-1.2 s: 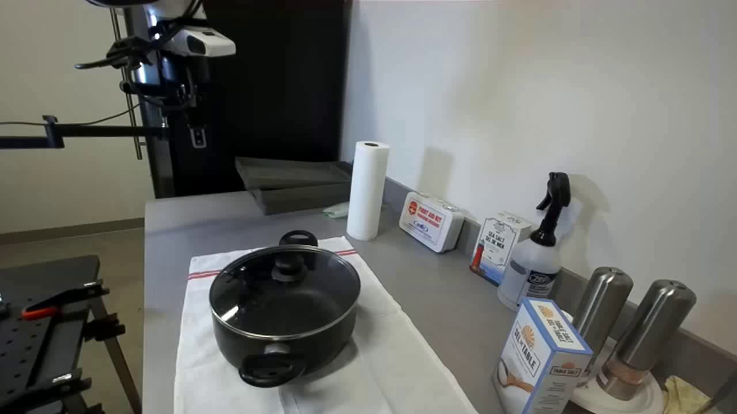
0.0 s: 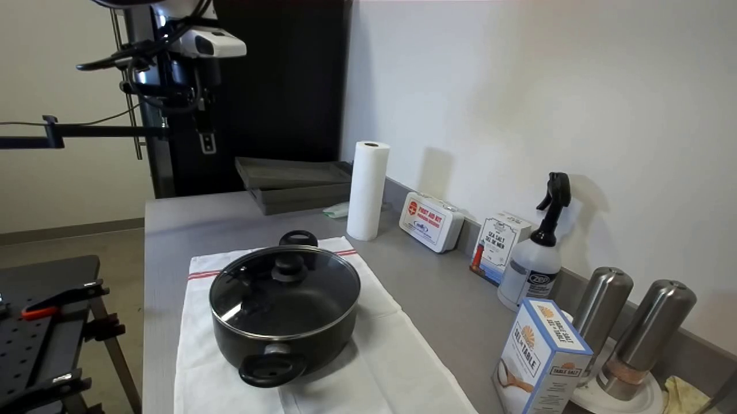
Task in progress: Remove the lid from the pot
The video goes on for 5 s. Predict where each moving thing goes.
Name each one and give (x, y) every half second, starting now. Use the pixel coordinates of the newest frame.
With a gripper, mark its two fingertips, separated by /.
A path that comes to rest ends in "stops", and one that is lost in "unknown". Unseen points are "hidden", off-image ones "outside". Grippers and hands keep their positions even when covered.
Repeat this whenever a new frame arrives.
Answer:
glass pot lid: (284, 289) (284, 289) (284, 289) (284, 289) (284, 289) (284, 289) (284, 289) (285, 289) (285, 286) (277, 267) (244, 237)
gripper: (212, 152)/(210, 137) (223, 176)/(232, 160) (222, 210)/(243, 193) (238, 241)/(260, 218) (269, 260)/(288, 234) (279, 269)/(295, 242) (278, 280)/(296, 252) (286, 279)/(296, 263) (286, 278)/(296, 263) (281, 252)/(289, 240) (247, 222)/(252, 213)

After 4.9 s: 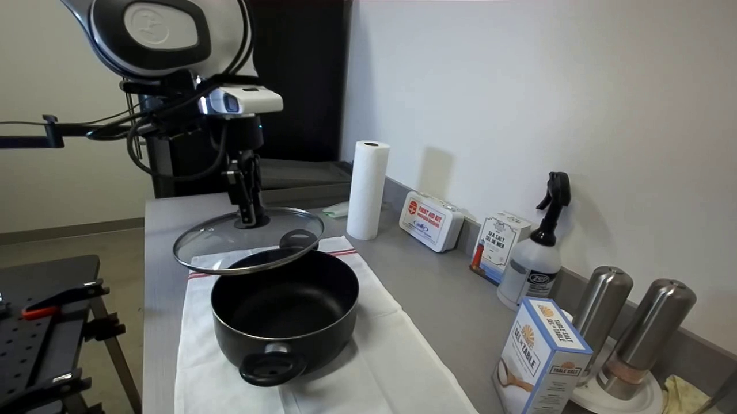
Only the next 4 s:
glass pot lid: (249, 239) (216, 223) (211, 226) (221, 238) (233, 252) (244, 264) stops
gripper: (252, 226)/(258, 216) (220, 209)/(221, 202) (216, 213)/(214, 206) (220, 230)/(218, 222) (237, 243)/(234, 234) (251, 257)/(247, 247) (255, 257)/(250, 246) (259, 244)/(249, 227) (255, 216)/(243, 201)

